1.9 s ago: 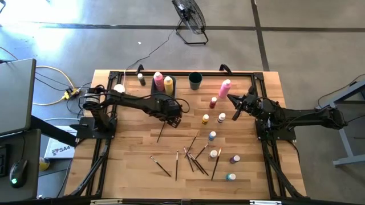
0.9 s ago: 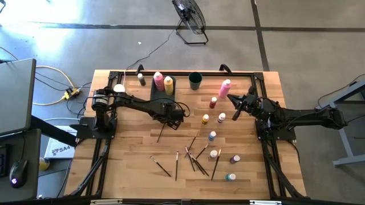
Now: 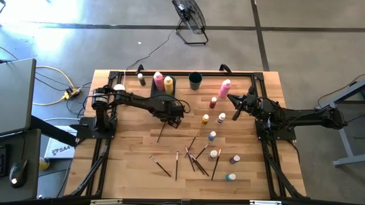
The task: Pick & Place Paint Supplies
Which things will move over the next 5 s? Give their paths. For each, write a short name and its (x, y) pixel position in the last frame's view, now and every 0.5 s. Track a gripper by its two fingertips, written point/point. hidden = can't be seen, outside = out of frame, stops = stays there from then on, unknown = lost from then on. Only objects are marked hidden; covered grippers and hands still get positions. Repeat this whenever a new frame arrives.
thin dark paintbrush: (163, 129) (163, 129) (163, 129) (163, 129) (163, 129) (163, 129) (160, 128) (162, 124) (174, 115) (183, 100) (189, 92)
robot's left gripper: (164, 115)/(170, 119) (167, 114)/(173, 118) (167, 115)/(171, 117) (165, 116)/(169, 118) (164, 117)/(168, 119) (165, 118)/(167, 120) (166, 119)/(166, 119) (172, 117)/(172, 117) (185, 107)/(185, 107) (194, 90)/(194, 90) (199, 81)/(199, 81)

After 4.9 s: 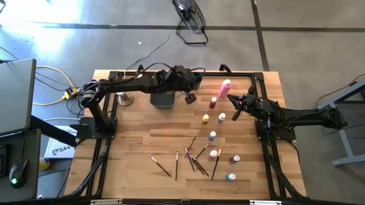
thin dark paintbrush: (187, 91) (197, 97) (208, 102) (208, 104) (208, 107) (208, 107) (207, 108) (207, 109) (207, 109) stops
robot's left gripper: (197, 83)/(197, 83) (207, 86)/(207, 86) (212, 100)/(212, 100) (212, 102)/(212, 102) (213, 105)/(213, 105) (213, 105)/(213, 105) (213, 105)/(213, 105) (213, 105)/(213, 105) (213, 103)/(213, 105) (214, 100)/(212, 105) (211, 98)/(210, 103)
robot's right gripper: (227, 95)/(227, 95) (226, 97)/(226, 97) (221, 104)/(221, 104) (217, 106)/(218, 100) (207, 111)/(207, 103) (207, 109)/(207, 105) stops

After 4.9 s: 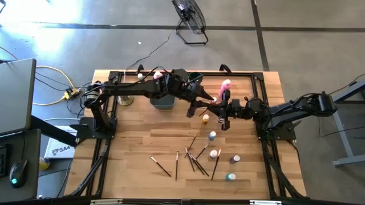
thin dark paintbrush: (207, 109) (200, 98) (193, 88) (191, 82) (194, 80) (197, 78) stops
robot's left gripper: (213, 99)/(212, 104) (192, 91)/(192, 96) (163, 89)/(164, 95) (146, 92)/(147, 97) (145, 94)/(146, 99) stops
robot's right gripper: (207, 108)/(207, 107) (206, 103)/(207, 103) (193, 87)/(193, 86) (194, 71)/(194, 70) (200, 64)/(201, 64) (200, 66)/(200, 66) (197, 68)/(197, 68) (196, 69)/(197, 69) (197, 67)/(200, 66) (195, 71)/(199, 68) (201, 96)/(203, 91)

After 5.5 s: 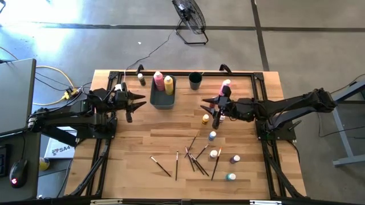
robot's left gripper: (145, 96)/(146, 101) (145, 96)/(146, 101) (145, 96)/(146, 101) (145, 96)/(146, 101) (147, 104)/(147, 109) (151, 113)/(149, 118) (151, 115)/(149, 120) (153, 128)/(151, 133) (152, 137)/(149, 142) (151, 148)/(148, 152) (152, 152)/(149, 156)
robot's right gripper: (201, 105)/(203, 100) (201, 104)/(203, 99) (201, 101)/(203, 96) (202, 108)/(203, 103) (196, 113)/(197, 108) (194, 111)/(195, 106) stops

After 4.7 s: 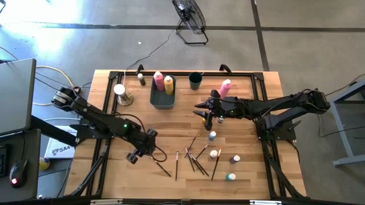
black paintbrush with silver ferrule: (160, 166) (160, 166) (160, 166) (160, 166) (160, 166) (160, 166) (160, 166) (161, 165) (158, 161) (161, 149) (165, 136)
robot's left gripper: (151, 150)/(148, 154) (153, 152)/(150, 156) (153, 151)/(150, 155) (152, 156)/(149, 159) (152, 155)/(150, 159) (152, 154)/(150, 159) (152, 155)/(150, 159) (151, 156)/(151, 157) (150, 155)/(150, 155) (145, 140)/(145, 140) (148, 129)/(148, 129)
robot's right gripper: (194, 111)/(195, 106) (194, 111)/(195, 107) (194, 111)/(195, 107) (194, 111)/(195, 107) (194, 111)/(195, 107) (194, 111)/(195, 107) (194, 111)/(195, 107) (194, 111)/(195, 107) (194, 111)/(195, 107) (194, 113)/(195, 108) (196, 132)/(196, 127)

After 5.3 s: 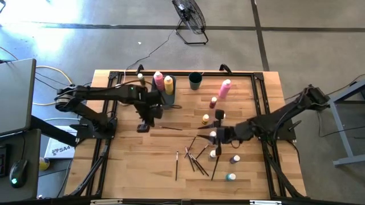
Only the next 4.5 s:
black paintbrush with silver ferrule: (167, 128) (176, 120) (178, 118) (181, 116) (183, 114) (184, 115) (185, 115) (185, 116) (186, 115) (187, 113)
robot's left gripper: (154, 126)/(154, 126) (161, 124)/(161, 124) (162, 124)/(162, 124) (165, 123)/(165, 123) (168, 122)/(168, 122) (170, 123)/(170, 123) stops
robot's right gripper: (198, 134)/(199, 129) (189, 134)/(190, 129) (183, 129)/(183, 123) (179, 124)/(180, 118) (181, 121)/(182, 115) (182, 116)/(182, 111) (182, 117)/(182, 114) stops

